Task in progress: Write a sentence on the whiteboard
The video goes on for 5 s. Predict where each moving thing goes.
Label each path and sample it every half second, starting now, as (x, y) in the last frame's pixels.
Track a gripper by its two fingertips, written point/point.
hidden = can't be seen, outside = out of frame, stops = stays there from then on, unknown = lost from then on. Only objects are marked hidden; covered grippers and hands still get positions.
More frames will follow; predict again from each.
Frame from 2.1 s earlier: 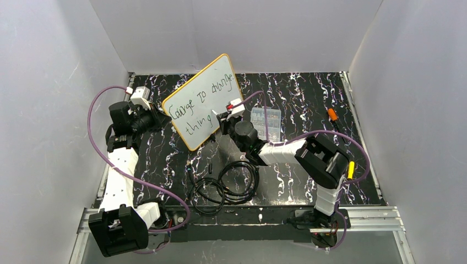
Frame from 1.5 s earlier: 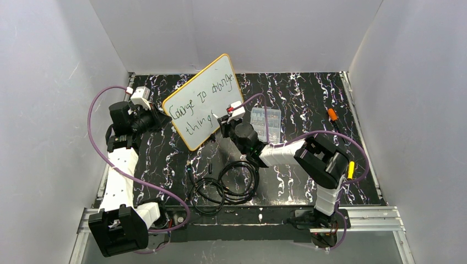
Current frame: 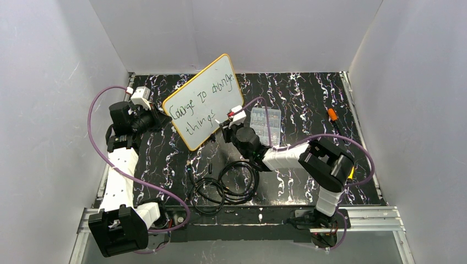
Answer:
white marker pen: (223, 126) (228, 121) (226, 122) (228, 121) (237, 125) (242, 140) (245, 151) (244, 155) (244, 159) (241, 154) (239, 146)
robot's left gripper: (170, 117)/(172, 117) (170, 117)/(172, 117) (170, 117)/(172, 117) (170, 117)/(172, 117) (165, 118)/(175, 118) (165, 125)/(180, 128) (197, 139)/(207, 148) (228, 164)/(233, 177) (237, 173)/(237, 174) (240, 167)/(241, 168) (241, 165)/(242, 166)
robot's right gripper: (221, 122)/(222, 122) (226, 117)/(228, 116) (224, 118)/(225, 117) (223, 117)/(224, 117) (236, 118)/(238, 118) (247, 131)/(248, 130) (241, 155)/(241, 154) (235, 164)/(236, 163) (233, 162)/(234, 161) (237, 160)/(243, 158) (239, 148)/(243, 147)

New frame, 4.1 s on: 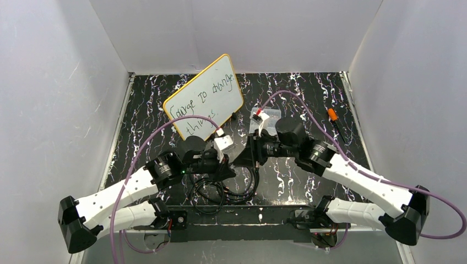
white marker pen: (244, 160) (241, 151) (238, 147) (239, 149) (240, 150) (241, 151) (251, 149) (253, 149) (253, 148) (252, 145) (249, 143)
robot's left gripper: (235, 172)/(236, 174) (241, 166)/(242, 166) (241, 165)/(242, 166) (242, 167)/(243, 167) (243, 168)/(244, 168) (236, 167)/(243, 171) (207, 171)/(218, 174) (206, 169)/(212, 171) (210, 168)/(211, 168) (222, 161)/(223, 162) (219, 162)/(220, 162)
robot's right gripper: (233, 162)/(238, 158) (237, 158)/(242, 156) (240, 145)/(244, 144) (238, 147)/(240, 146) (238, 147)/(239, 147) (241, 145)/(241, 145) (252, 140)/(252, 140) (254, 141)/(255, 141) (255, 141)/(256, 141) (252, 134)/(253, 134) (252, 133)/(253, 133)

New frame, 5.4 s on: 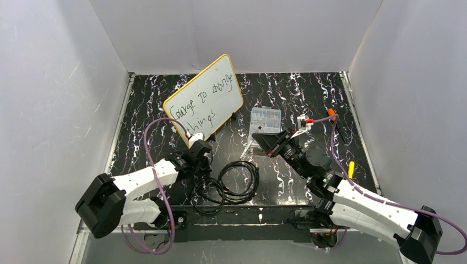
black marker cap: (210, 168) hidden hidden (210, 168) (210, 168) (210, 168) (211, 168) (212, 168) hidden (230, 156) (234, 158)
robot's left gripper: (207, 168)/(208, 168) (206, 171)/(212, 170) (218, 164)/(224, 163) (216, 151)/(228, 150) (215, 155)/(225, 159) (214, 157)/(224, 163) (214, 160)/(221, 165) (216, 160)/(218, 161) (222, 151)/(224, 151) (229, 161)/(230, 162) (232, 161)/(233, 161)
robot's right gripper: (254, 133)/(254, 133) (255, 133)/(256, 133) (256, 134)/(256, 134) (258, 134)/(259, 134) (260, 134)/(261, 134) (260, 134)/(261, 134) (260, 134)/(261, 134) (260, 135)/(261, 135) (265, 138)/(266, 138) (261, 133)/(261, 133) (256, 133)/(257, 133)

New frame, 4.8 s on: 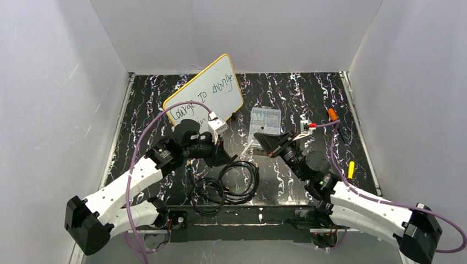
white marker pen: (251, 142) (252, 142) (251, 142) (250, 141) (252, 137) (251, 136) (251, 136) (252, 135) (252, 135) (249, 142) (242, 168)
black marker cap: (233, 158) (236, 158) (237, 158) (239, 155) (239, 152) (241, 150) (241, 149) (241, 148) (241, 148) (239, 155) (236, 182)
robot's left gripper: (232, 160)/(233, 161) (233, 161)/(234, 162) (234, 161)/(235, 162) (236, 158)/(237, 159) (238, 153)/(239, 154) (239, 150)/(240, 151) (239, 148)/(240, 149) (241, 145)/(241, 146) (240, 147)/(241, 147) (242, 136)/(243, 136) (239, 124)/(243, 126)
robot's right gripper: (256, 133)/(256, 133) (259, 131)/(259, 131) (257, 132)/(257, 132) (255, 133)/(255, 133) (256, 129)/(256, 129) (254, 129)/(254, 129) (254, 128)/(254, 129) (256, 127)/(256, 127) (255, 130)/(255, 130) (244, 144)/(245, 144) (245, 158)/(246, 158)

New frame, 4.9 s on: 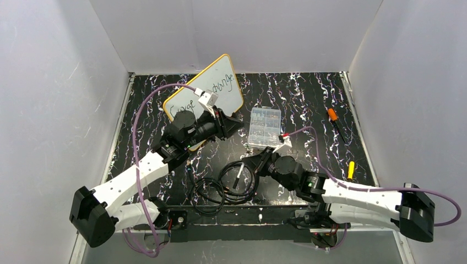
white marker pen: (241, 170) (248, 156) (247, 155) (246, 155) (245, 155) (242, 158) (239, 160) (237, 160) stops
black marker cap: (236, 183) (240, 173) (240, 170) (239, 168) (238, 168) (235, 171) (232, 171) (231, 172) stops
robot's left gripper: (242, 122)/(244, 123) (230, 154)/(240, 163) (236, 171)/(244, 180) (242, 171)/(245, 175) (242, 172)/(243, 173) (238, 173)/(239, 174) (236, 175)/(237, 176) (234, 177)/(235, 178) (232, 177)/(233, 179) (232, 178)/(233, 179) (230, 169)/(233, 174)
robot's right gripper: (244, 159)/(244, 159) (250, 149)/(251, 149) (249, 146)/(250, 146) (248, 146)/(249, 146) (247, 147)/(248, 147) (244, 150)/(245, 151) (242, 152)/(242, 152) (240, 155)/(240, 155) (237, 156)/(238, 156) (234, 156)/(234, 156) (238, 157)/(238, 157)

